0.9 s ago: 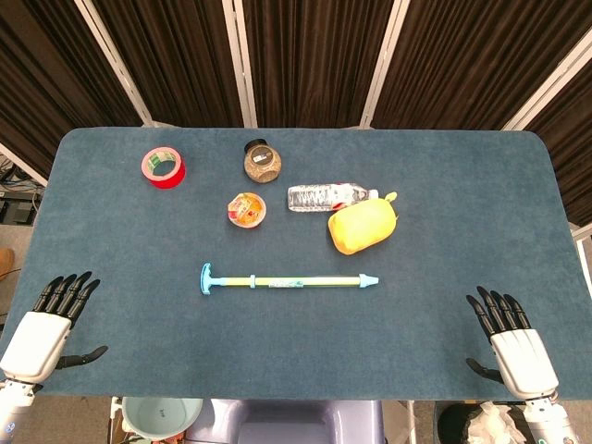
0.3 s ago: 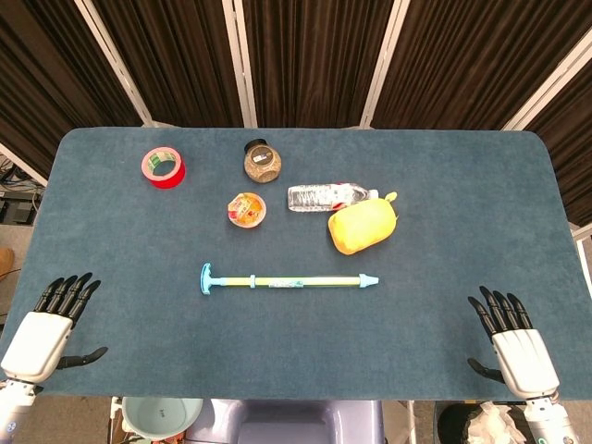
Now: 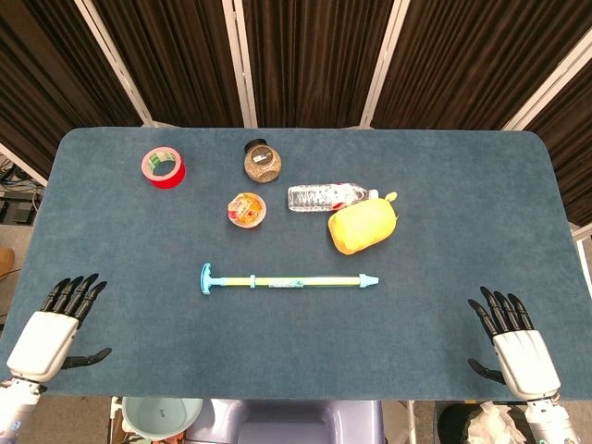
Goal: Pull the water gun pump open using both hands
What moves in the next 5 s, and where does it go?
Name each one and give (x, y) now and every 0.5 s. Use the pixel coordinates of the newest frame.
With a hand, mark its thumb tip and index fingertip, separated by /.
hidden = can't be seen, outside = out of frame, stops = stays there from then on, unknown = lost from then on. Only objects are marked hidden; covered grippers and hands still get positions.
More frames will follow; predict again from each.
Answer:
yellow and blue water gun: (286, 281) (286, 281) (286, 281) (286, 281) (286, 281) (286, 281) (288, 274) (297, 279) (306, 294) (318, 310) (317, 305)
left robot hand: (112, 350)/(106, 282) (165, 328)/(165, 284) (215, 310)/(214, 274) (232, 295)/(232, 262) (240, 291)/(240, 262) (240, 291)/(240, 265) (243, 292)/(243, 270) (255, 301)/(257, 278) (270, 319)/(274, 297) (281, 332)/(286, 311) (278, 324)/(283, 302)
right robot hand: (468, 360)/(468, 300) (466, 361)/(466, 302) (466, 361)/(466, 303) (465, 362)/(466, 304) (464, 362)/(466, 307) (463, 361)/(466, 307) (463, 360)/(466, 306) (463, 360)/(466, 306) (463, 360)/(465, 307) (463, 360)/(465, 307) (443, 356)/(444, 310)

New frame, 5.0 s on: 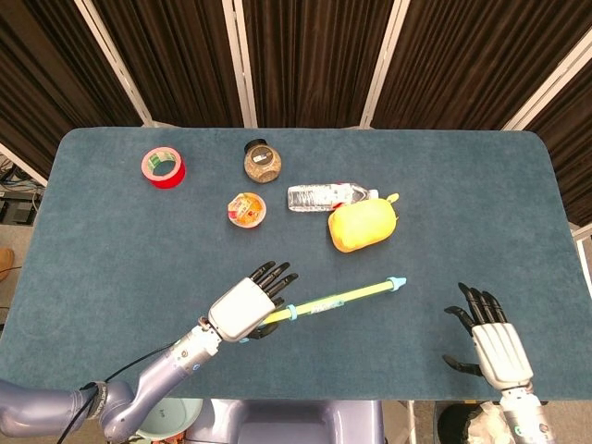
yellow and blue water gun: (317, 305) (321, 306) (328, 310) (331, 310) (333, 312) (336, 312) (336, 312) (340, 309) (347, 302) (351, 294) (352, 291)
left robot hand: (278, 324)/(283, 302) (280, 324)/(286, 302) (287, 327)/(292, 305) (291, 329)/(297, 307) (290, 329)/(295, 307) (293, 328)/(299, 306) (293, 328)/(298, 305) (291, 328)/(297, 304) (279, 323)/(284, 300) (258, 318)/(261, 295) (241, 317)/(244, 294)
right robot hand: (443, 356)/(444, 310) (411, 333)/(414, 301) (391, 327)/(398, 299) (383, 315)/(389, 299) (388, 309)/(393, 281) (386, 309)/(392, 289) (386, 307)/(393, 289) (397, 302)/(403, 284) (419, 293)/(426, 276) (442, 284)/(450, 268) (458, 281)/(467, 264)

